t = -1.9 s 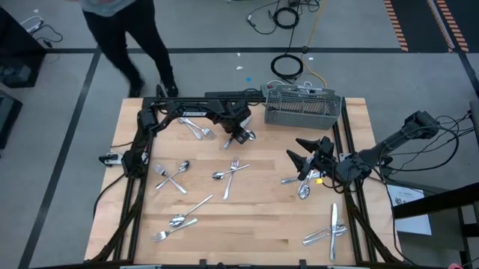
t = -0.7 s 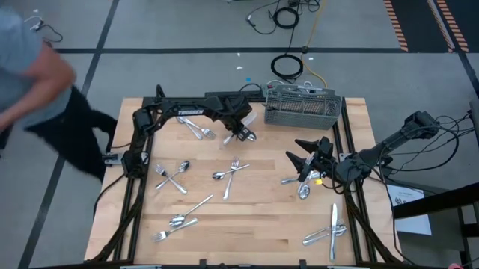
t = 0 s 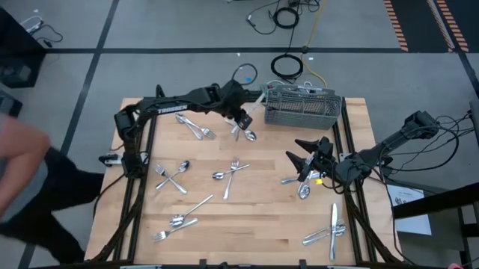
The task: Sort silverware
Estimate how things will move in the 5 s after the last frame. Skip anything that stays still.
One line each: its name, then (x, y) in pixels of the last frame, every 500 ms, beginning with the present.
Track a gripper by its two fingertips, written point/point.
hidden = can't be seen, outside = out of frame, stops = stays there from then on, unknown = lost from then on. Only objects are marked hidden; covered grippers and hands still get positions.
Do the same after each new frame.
silver table knife: (249, 113) (254, 102) (269, 84) (280, 75) (279, 82) (276, 96) hidden hidden hidden hidden hidden
robot's left gripper: (246, 115)/(247, 116) (254, 105)/(255, 106) (269, 86)/(271, 87) (278, 80)/(279, 82) (279, 88)/(280, 90) (278, 85)/(281, 90) (277, 78)/(281, 84) (267, 98)/(269, 107) (259, 132)/(261, 141) (259, 141)/(261, 150) (258, 139)/(260, 148)
robot's right gripper: (286, 151)/(295, 140) (286, 151)/(295, 140) (286, 151)/(295, 140) (285, 154)/(292, 144) (285, 155)/(291, 146) (285, 155)/(291, 146) (283, 160)/(289, 150) (283, 160)/(289, 149) (281, 149)/(289, 136) (277, 141)/(285, 129) (277, 142)/(285, 129)

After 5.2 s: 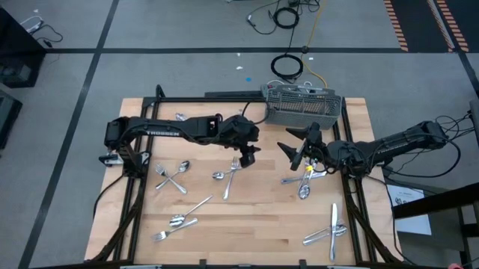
silver table knife: (304, 177) (304, 177) (304, 177) (304, 177) (304, 177) (304, 177) (304, 177) (303, 178) (295, 179) (284, 180) (281, 180)
robot's left gripper: (258, 140)/(261, 149) (245, 154)/(248, 162) (230, 167)/(232, 175) (257, 163)/(257, 172) (285, 167)/(285, 176) (289, 178)/(290, 186) (286, 178)/(288, 185) (283, 179)/(284, 184) (274, 181)/(275, 185) (257, 185)/(257, 189) (262, 176)/(262, 181)
robot's right gripper: (277, 142)/(285, 129) (277, 142)/(285, 129) (277, 144)/(285, 132) (277, 145)/(285, 133) (281, 157)/(287, 145) (286, 168)/(290, 156) stops

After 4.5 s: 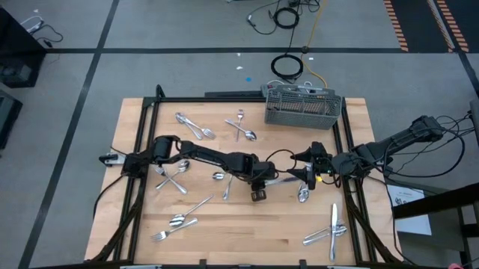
silver table knife: (284, 180) (281, 180) (278, 180) (275, 180) (275, 180) (275, 180) (276, 177) (278, 168) (299, 165) (307, 162) (309, 162)
robot's left gripper: (257, 185)/(257, 189) (262, 176)/(262, 181) (278, 174)/(279, 181) (274, 178)/(275, 186) (272, 180)/(273, 183) (273, 180)/(274, 183) (275, 179)/(276, 182) (278, 166)/(279, 169) (289, 144)/(290, 147) (285, 156)/(285, 159) (291, 153)/(293, 161)
robot's right gripper: (287, 170)/(290, 158) (287, 170)/(290, 157) (287, 170)/(290, 157) (287, 171)/(290, 159) (288, 170)/(291, 157) (293, 166)/(295, 153) (297, 163)/(298, 151) (303, 159)/(303, 146) (308, 154)/(307, 142) (310, 163)/(315, 152) (308, 171)/(313, 159)

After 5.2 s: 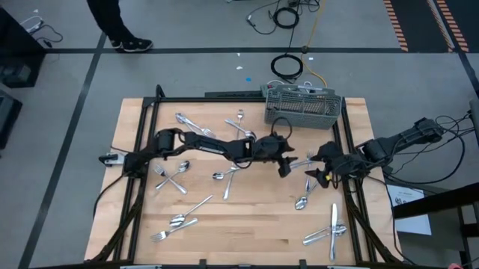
silver table knife: (310, 161) (307, 162) (302, 164) (301, 164) (300, 165) (299, 166) (299, 169) (299, 171) (299, 171) (302, 173) (304, 175)
robot's left gripper: (294, 149)/(298, 158) (292, 161)/(295, 170) (287, 164)/(290, 172) (284, 165)/(286, 173) (281, 169)/(282, 172) (274, 174)/(275, 178) (273, 177)/(273, 181) (272, 177)/(273, 180) (273, 176)/(273, 180) (273, 175)/(274, 180) (281, 168)/(281, 178)
robot's right gripper: (305, 172)/(310, 160) (305, 172)/(310, 161) (304, 171)/(310, 161) (304, 171)/(310, 160) (303, 170)/(309, 160) (303, 170)/(308, 159) (301, 172)/(306, 158) (300, 174)/(304, 160) (300, 177)/(302, 164) (301, 177)/(301, 174) (299, 175)/(299, 174)

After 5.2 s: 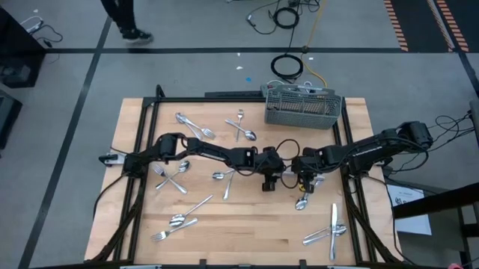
silver table knife: (303, 176) (302, 180) (299, 183) (298, 176) (298, 155) (298, 139) (300, 139) (297, 139) (291, 141) (286, 142) (284, 140)
robot's left gripper: (281, 168)/(281, 177) (283, 170)/(282, 180) (285, 174)/(283, 184) (285, 161)/(282, 171) (275, 129)/(274, 139) (266, 105)/(267, 118) (264, 115)/(263, 128) (281, 130)/(278, 140) (282, 131)/(279, 141) (282, 131)/(279, 141) (280, 137)/(280, 138)
robot's right gripper: (299, 176)/(299, 175) (297, 181)/(297, 180) (294, 184)/(294, 184) (292, 177)/(292, 177) (295, 149)/(295, 148) (297, 141)/(297, 140) (299, 139)/(299, 139) (296, 140)/(296, 139) (287, 144)/(287, 144) (279, 145)/(280, 144) (279, 145)/(279, 144)

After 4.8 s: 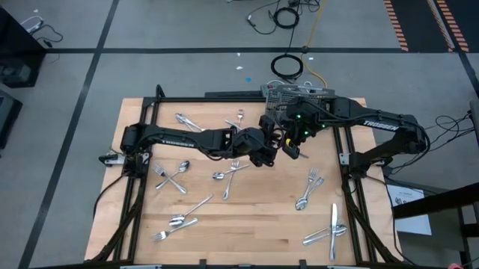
silver table knife: (283, 143) (285, 136) (288, 129) (289, 126) (291, 129) (291, 132) (285, 126) (278, 101) (274, 86) (273, 87) (272, 96)
robot's left gripper: (281, 134)/(279, 138) (280, 136)/(280, 137) (282, 133)/(282, 133) (290, 114)/(290, 114) (295, 138)/(295, 138) (294, 150)/(293, 150) (292, 150)/(291, 150) (293, 103)/(293, 104) (284, 83)/(284, 84) (281, 87)/(282, 88) (280, 84)/(284, 89)
robot's right gripper: (279, 144)/(279, 144) (279, 145)/(280, 142) (302, 124)/(306, 116) (324, 101)/(327, 95) (311, 131)/(311, 131) (294, 120)/(294, 120) (293, 120)/(293, 120) (311, 119)/(311, 119) (307, 124)/(307, 124) stops

